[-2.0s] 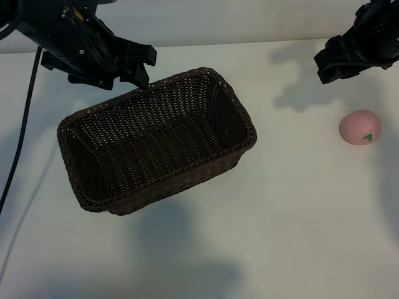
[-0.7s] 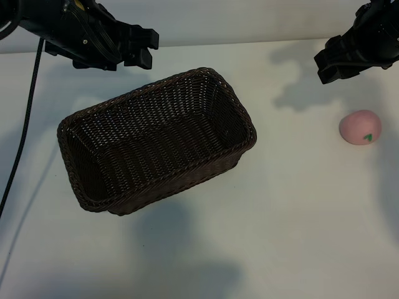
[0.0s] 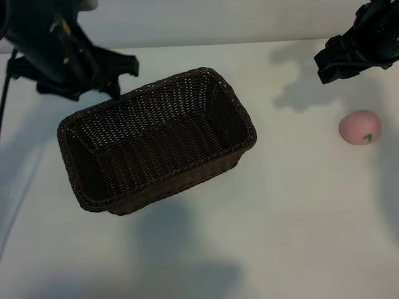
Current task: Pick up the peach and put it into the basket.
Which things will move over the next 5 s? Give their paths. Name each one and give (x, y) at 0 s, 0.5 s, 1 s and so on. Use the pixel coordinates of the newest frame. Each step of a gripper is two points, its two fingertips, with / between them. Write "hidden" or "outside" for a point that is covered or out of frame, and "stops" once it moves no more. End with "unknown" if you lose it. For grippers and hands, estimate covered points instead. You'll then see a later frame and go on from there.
dark brown wicker basket: (157, 141) (157, 141) (157, 141) (157, 141) (160, 141) (163, 141) (166, 141) (186, 145) (185, 127) (187, 108) (195, 96)
left gripper: (117, 98)/(75, 100) (86, 151)/(48, 164) (98, 151)/(59, 169) (110, 158)/(73, 178) (110, 162)/(81, 178) (108, 166)/(88, 176) (106, 169)/(95, 174) (114, 157)/(104, 162) (110, 135)/(99, 140) (114, 114)/(104, 119) (125, 100)/(116, 104)

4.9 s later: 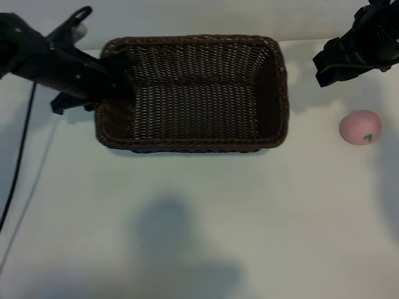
dark brown wicker basket: (192, 94) (213, 104) (215, 105) stops
left gripper: (122, 98)/(112, 102) (143, 109)/(133, 113) (146, 109)/(135, 114) (158, 100)/(130, 114) (136, 89)/(100, 101) (47, 82)/(25, 91) outside outside outside outside outside

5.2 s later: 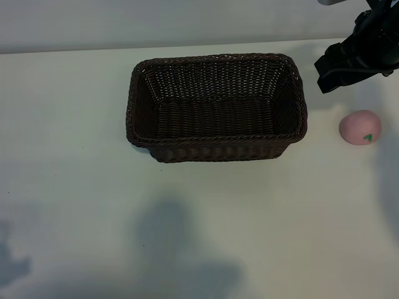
pink peach: (360, 128) (360, 128) (360, 128) (360, 128) (360, 128) (360, 129) (367, 112) (378, 55) (312, 73) (285, 86) (258, 98)
right gripper: (324, 93)/(343, 86) (328, 92)/(348, 86) (332, 92)/(352, 85) (342, 94)/(375, 85) (360, 114)/(392, 111) (358, 131)/(378, 126) (370, 113)/(383, 106) (382, 56)/(391, 49) (316, 73)/(328, 64) (287, 86)/(299, 77) (258, 99)/(269, 91)

